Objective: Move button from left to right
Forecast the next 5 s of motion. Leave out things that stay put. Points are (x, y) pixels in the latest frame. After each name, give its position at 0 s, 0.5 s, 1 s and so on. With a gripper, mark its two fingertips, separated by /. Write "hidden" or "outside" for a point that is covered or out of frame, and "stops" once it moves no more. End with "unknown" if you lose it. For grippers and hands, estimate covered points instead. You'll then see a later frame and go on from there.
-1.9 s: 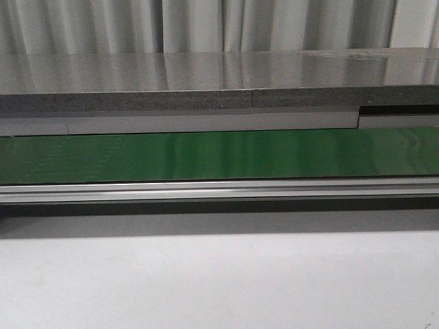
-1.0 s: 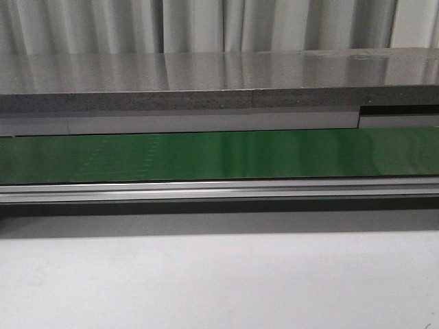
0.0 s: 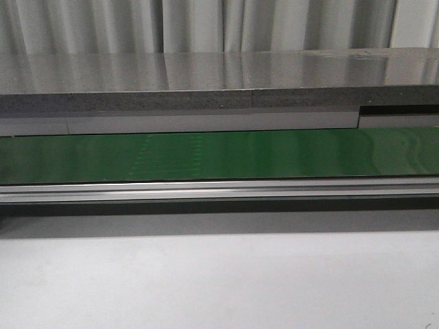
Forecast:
black push button with yellow cap: hidden hidden (3, 143) (11, 147) (25, 151) (50, 151) (80, 150) (110, 149) (136, 149) (164, 148) (193, 147)

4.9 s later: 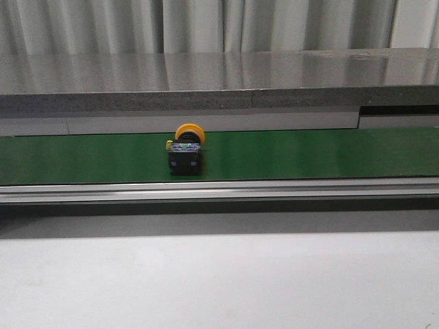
black push button with yellow cap: (187, 147) (217, 147) (249, 146) (279, 145) (309, 144) (341, 144) (370, 144) (367, 112) (395, 63) hidden hidden
robot's right gripper: outside outside outside outside (418, 59)/outside (353, 115)/(397, 117) (347, 151)/(388, 150) (353, 141)/(382, 140) (384, 71)/(411, 66) outside outside

